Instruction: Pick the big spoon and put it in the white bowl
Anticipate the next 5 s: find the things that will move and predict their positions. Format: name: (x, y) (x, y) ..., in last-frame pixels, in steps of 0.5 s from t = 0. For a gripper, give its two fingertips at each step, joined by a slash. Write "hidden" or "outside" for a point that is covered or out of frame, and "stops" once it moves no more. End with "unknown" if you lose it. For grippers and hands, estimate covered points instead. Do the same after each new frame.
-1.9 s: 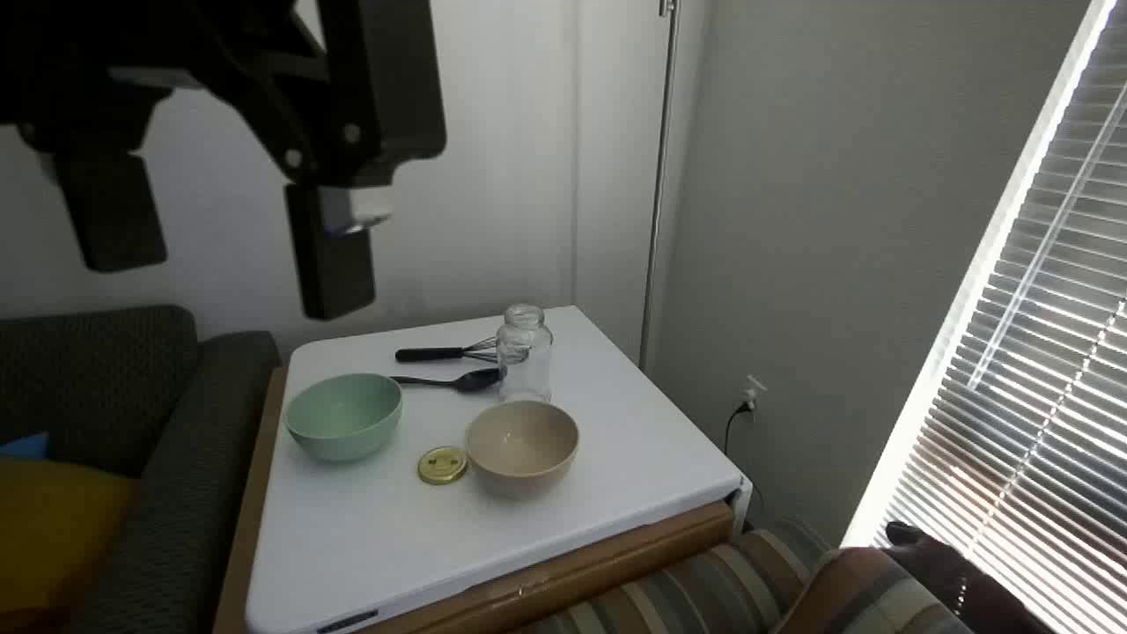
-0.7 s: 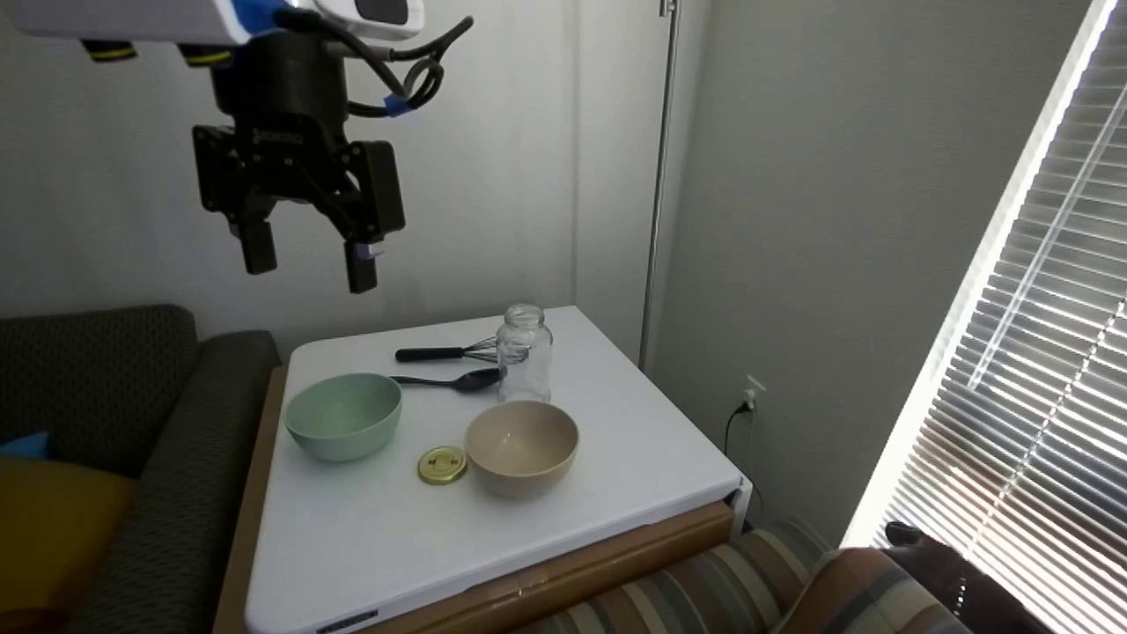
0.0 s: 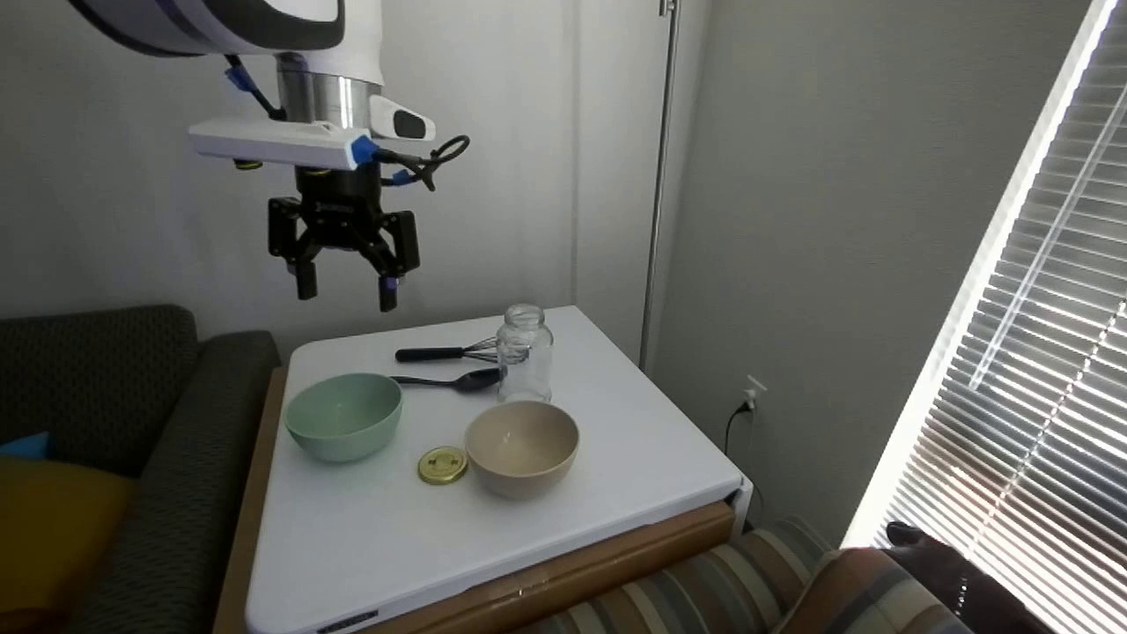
big black spoon: (440, 380) (440, 380) (440, 380) (440, 380) (440, 380) (440, 380) (440, 380) (440, 380) (439, 376) (438, 371) (434, 355)
gripper: (390, 307)/(316, 298) (399, 306)/(329, 296) (413, 305)/(357, 287) (375, 328)/(329, 309) (343, 364)/(305, 341) (369, 377)/(350, 348) (394, 385)/(387, 353) (404, 395)/(407, 363) (398, 396)/(400, 377) (391, 389)/(392, 383) (393, 374)/(392, 367)

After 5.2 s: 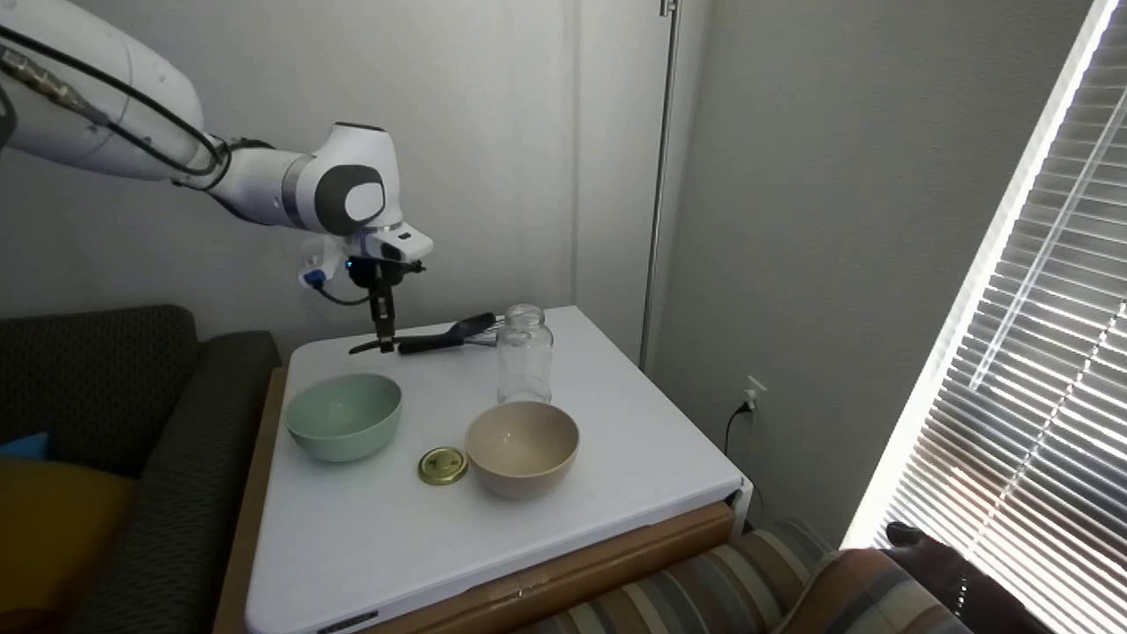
big black spoon: (430, 335) (420, 267) (428, 178) (453, 135) (479, 92) (472, 117) (451, 132) (442, 157) (398, 185) (378, 220) (406, 269)
gripper: (390, 350)/(388, 345) (377, 283)/(376, 278) (386, 190)/(384, 182) (425, 103)/(424, 92) (429, 92)/(428, 78) (429, 113)/(432, 102) (407, 106)/(413, 98) (400, 120)/(408, 113) (365, 139)/(377, 137) (353, 168)/(366, 168) (367, 215)/(381, 214)

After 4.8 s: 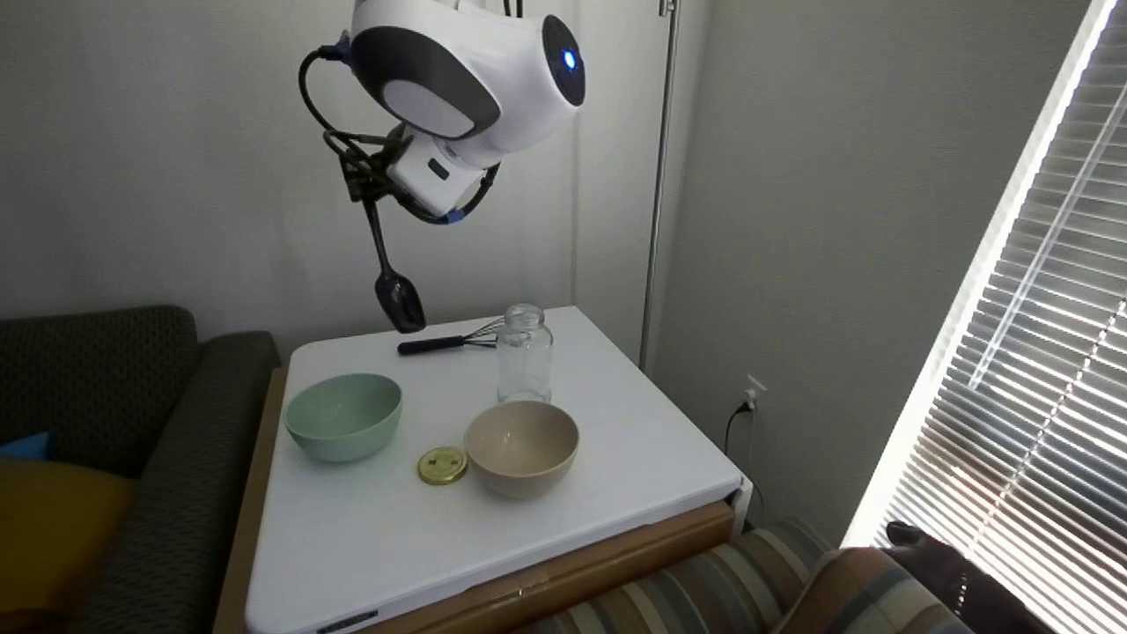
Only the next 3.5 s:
big black spoon: (384, 255) (437, 289) (474, 322) (497, 367) (511, 416) (511, 424) stops
gripper: (358, 198)/(372, 198) (399, 235)/(412, 231) (435, 268)/(448, 262) (455, 309)/(467, 302) (481, 363)/(494, 357) (481, 369)/(519, 353) (480, 350)/(534, 325) (424, 286)/(472, 261)

